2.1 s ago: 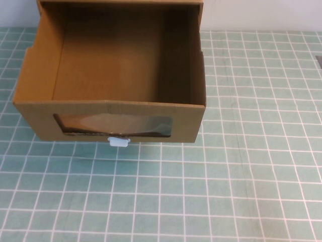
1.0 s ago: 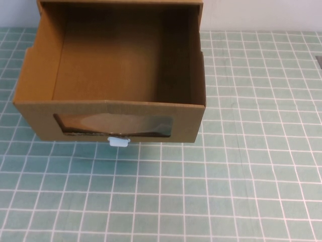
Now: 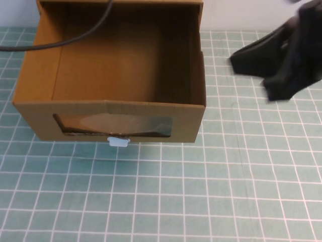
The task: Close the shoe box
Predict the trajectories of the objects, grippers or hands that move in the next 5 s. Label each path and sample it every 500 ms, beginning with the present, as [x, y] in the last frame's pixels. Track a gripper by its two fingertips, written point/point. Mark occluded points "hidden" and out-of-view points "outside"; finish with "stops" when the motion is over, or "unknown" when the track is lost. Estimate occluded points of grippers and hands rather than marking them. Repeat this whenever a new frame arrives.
brown cardboard shoe box drawer: [113, 74] [113, 74] [114, 74] [114, 74] [114, 74] [114, 66] [115, 56] [116, 53] [116, 53] [118, 48] [120, 42]
right gripper: [230, 58]/[232, 68] [157, 120]/[155, 126] [102, 159]/[100, 164] [109, 160]/[105, 163] [116, 161]/[110, 162] [115, 131]/[110, 132] [113, 93]/[108, 95] [110, 79]/[106, 81] [103, 95]/[99, 98] [108, 94]/[105, 96] [122, 77]/[118, 80]

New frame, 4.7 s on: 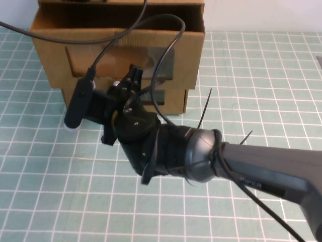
brown cardboard shoe box drawer: [119, 45] [120, 40] [123, 39] [122, 37] stops
left gripper: [107, 2]/[104, 1] [111, 2]/[108, 1] [114, 5]/[111, 3] outside outside outside outside outside outside outside outside
right gripper: [114, 86]/[110, 88] [128, 72]/[124, 74] [132, 68]/[128, 70] [124, 38]/[121, 42] [118, 15]/[115, 19] outside outside outside outside outside outside

